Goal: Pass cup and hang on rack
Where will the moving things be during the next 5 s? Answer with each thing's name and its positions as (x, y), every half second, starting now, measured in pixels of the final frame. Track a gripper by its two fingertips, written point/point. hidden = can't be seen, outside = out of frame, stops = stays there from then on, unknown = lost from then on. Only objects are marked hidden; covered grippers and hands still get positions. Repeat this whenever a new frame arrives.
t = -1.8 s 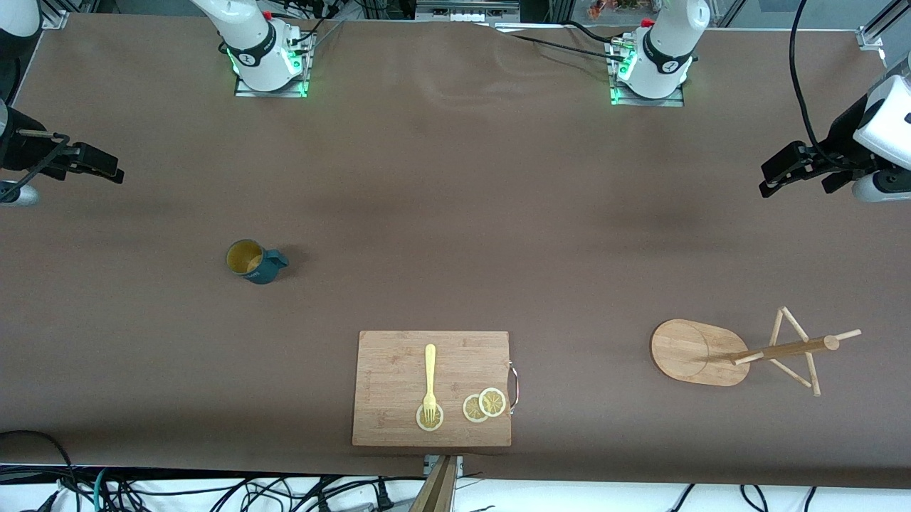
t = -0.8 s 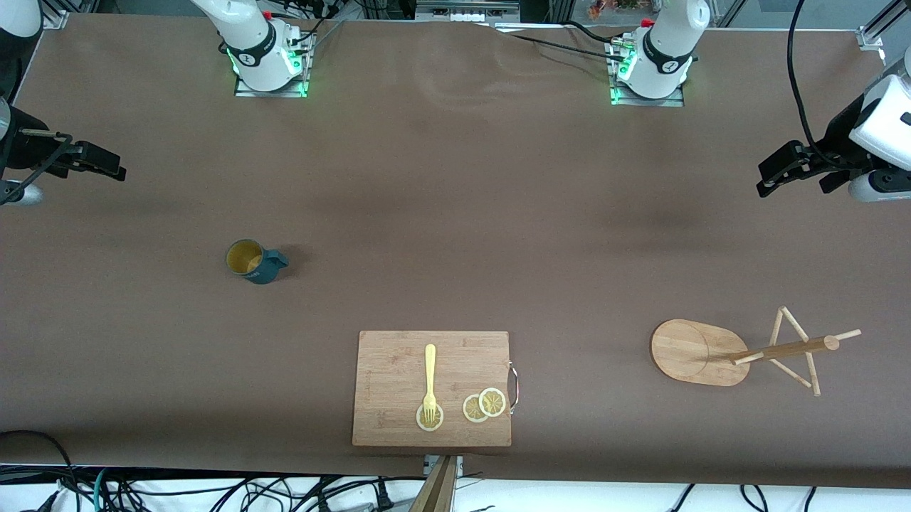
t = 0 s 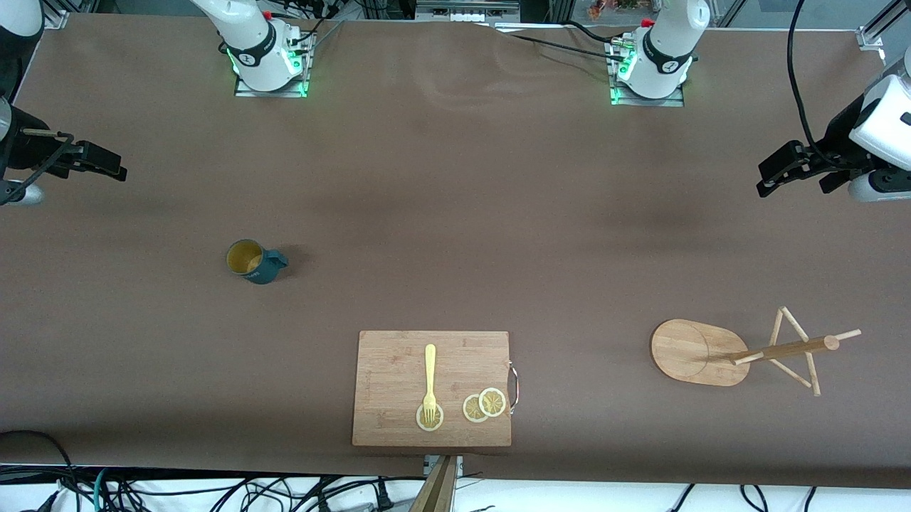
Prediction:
teal cup with yellow inside: (255, 262) (255, 262) (255, 262) (255, 262) (255, 262) (255, 262) (253, 265) (276, 265) (368, 251) (466, 242) (500, 236)
robot's left gripper: (762, 190)/(819, 187) (762, 190)/(819, 187) (762, 191)/(819, 187) (764, 191)/(821, 187) (764, 191)/(821, 187) (764, 191)/(821, 187) (763, 191)/(820, 188) (765, 192)/(822, 188) (773, 194)/(830, 189) (749, 190)/(805, 194) (739, 208)/(793, 213)
robot's right gripper: (69, 173)/(122, 176) (67, 176)/(120, 178) (88, 192)/(139, 189) (130, 231)/(175, 227) (181, 260)/(221, 254) (213, 268)/(240, 263) (227, 268)/(229, 268) (241, 268)/(242, 268) (340, 250)/(342, 250) (445, 238)/(447, 238) (478, 235)/(479, 235)

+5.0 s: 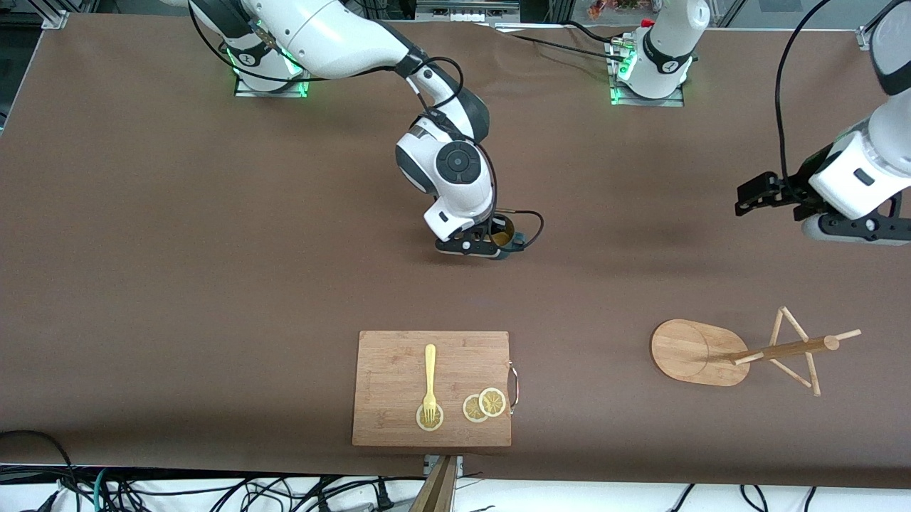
robot's left gripper: (738, 210)/(791, 214) (707, 236)/(756, 241) (653, 227)/(690, 246) (626, 212)/(649, 248) (589, 212)/(597, 251) (558, 221)/(559, 258) (531, 228)/(528, 265) (520, 225)/(516, 260) (517, 224)/(513, 256) (516, 234)/(514, 242) (522, 237)/(522, 246)
robot's right gripper: (478, 235)/(480, 235) (462, 239)/(488, 242) (303, 236)/(355, 239) (129, 219)/(188, 222) (85, 194)/(138, 195) (75, 188)/(129, 188) (64, 187)/(119, 186) (72, 174)/(126, 174) stops

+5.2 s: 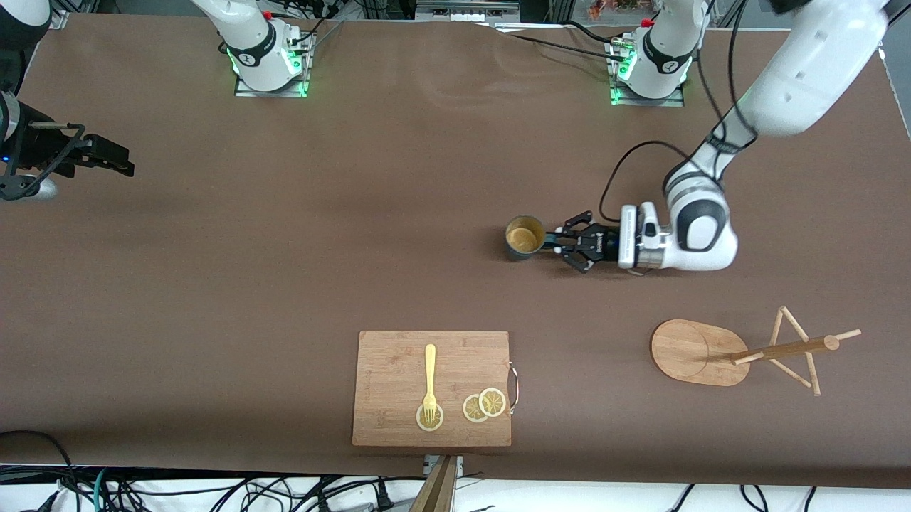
teal cup with yellow inside: (525, 238) (609, 216) (690, 202) (725, 220) (742, 239) (758, 258) (768, 279) (771, 298) (775, 304) (780, 310) (782, 313)
robot's left gripper: (543, 236)/(542, 245) (629, 209)/(629, 219) (714, 195)/(713, 205) (748, 215)/(745, 222) (771, 233)/(766, 238) (783, 253)/(775, 254) (793, 274)/(784, 273) (798, 296)/(789, 294) (804, 302)/(795, 300) stops

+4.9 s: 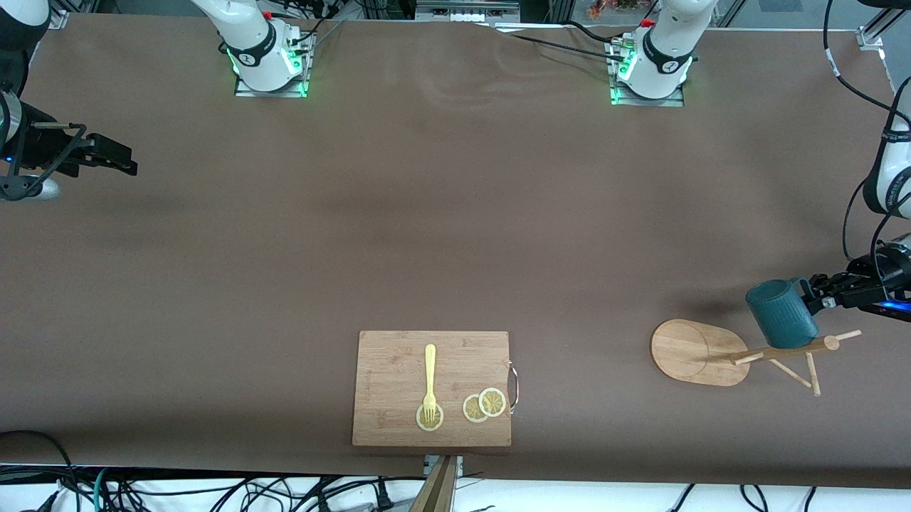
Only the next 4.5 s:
robot's left gripper: (807, 307)/(798, 305) (802, 310)/(793, 307) (814, 312)/(785, 305) (810, 295)/(790, 295) (850, 264)/(847, 271) (906, 209)/outside (869, 186)/outside (785, 162)/(839, 166) (777, 160)/(830, 159) (791, 176)/(848, 173)

